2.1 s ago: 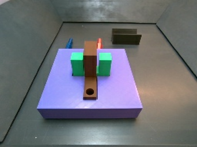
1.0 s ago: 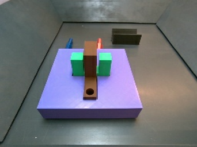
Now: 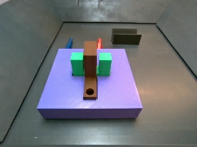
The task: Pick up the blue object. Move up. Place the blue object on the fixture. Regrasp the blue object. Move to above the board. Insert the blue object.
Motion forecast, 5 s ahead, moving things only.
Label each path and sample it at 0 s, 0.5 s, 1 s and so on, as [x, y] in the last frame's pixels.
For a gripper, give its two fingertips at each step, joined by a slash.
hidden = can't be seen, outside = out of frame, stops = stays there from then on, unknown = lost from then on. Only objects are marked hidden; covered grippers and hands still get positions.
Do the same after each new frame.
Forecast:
gripper: [98, 7]/[78, 5] [95, 10]/[75, 8] [93, 12]/[73, 10] [92, 14]/[72, 12] [90, 16]/[70, 14] [87, 24]/[67, 23] [86, 34]/[66, 34] [86, 40]/[66, 41] [83, 43]/[63, 44] [80, 46]/[60, 47] [80, 48]/[60, 49]

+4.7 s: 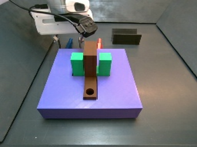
blue peg: [69, 44] [69, 44] [69, 44] [69, 44] [68, 44] [68, 41] [72, 35] [82, 31] [95, 29] [106, 25] [114, 24]
gripper: [80, 47]/[60, 48] [80, 49]/[60, 50] [74, 49]/[65, 50] [73, 50]/[64, 50] [72, 51]/[63, 51] [75, 48]/[66, 48] [74, 38]/[64, 38] [88, 31]/[78, 31] [100, 29]/[91, 30] [111, 26]/[101, 26] [119, 23]/[109, 24]

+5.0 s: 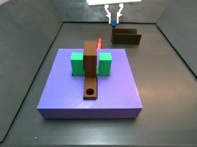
blue peg: [114, 24] [118, 26] [122, 28] [127, 29] [129, 28] [128, 29] [128, 30] stops
gripper: [119, 23]/[109, 24] [123, 25]/[114, 26] [128, 26]/[119, 28] [132, 27]/[124, 28] [134, 25]/[125, 27] [133, 27]/[124, 28] [133, 29]/[124, 30] [133, 29]/[124, 31] [133, 28]/[124, 31] [133, 29]/[124, 32] [138, 28]/[119, 33]

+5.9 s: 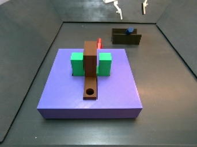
gripper: [143, 13]/[122, 19] [143, 21]/[122, 22] [145, 22]/[124, 19] [148, 20]/[127, 19] [148, 18]/[127, 18] [146, 21]/[125, 21] [145, 22]/[124, 22] [143, 26]/[123, 26] [142, 27]/[122, 28] [140, 30]/[120, 30] [134, 29]/[125, 29]

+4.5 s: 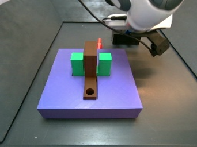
blue peg: [129, 31] [129, 31] [129, 31] [129, 31] [131, 23] hidden hidden hidden hidden hidden [99, 1]
gripper: [140, 30]/[120, 30] [134, 29]/[125, 29] [134, 29]/[125, 29] [134, 29]/[125, 28] [137, 22]/[127, 22] outside outside outside outside outside outside

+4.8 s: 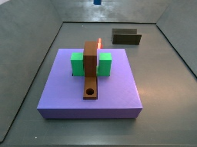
blue peg: [98, 1] [102, 3] [102, 8] [100, 15] [101, 32] [100, 48] [97, 59] [94, 69] [93, 72] [92, 75] [92, 82]
gripper: outside outside outside outside [113, 20]/[89, 20] [110, 41]/[88, 40] [108, 54]/[88, 53] [103, 62]/[84, 61] [103, 65]/[84, 64] [101, 66]/[83, 65] [101, 75]/[84, 74]

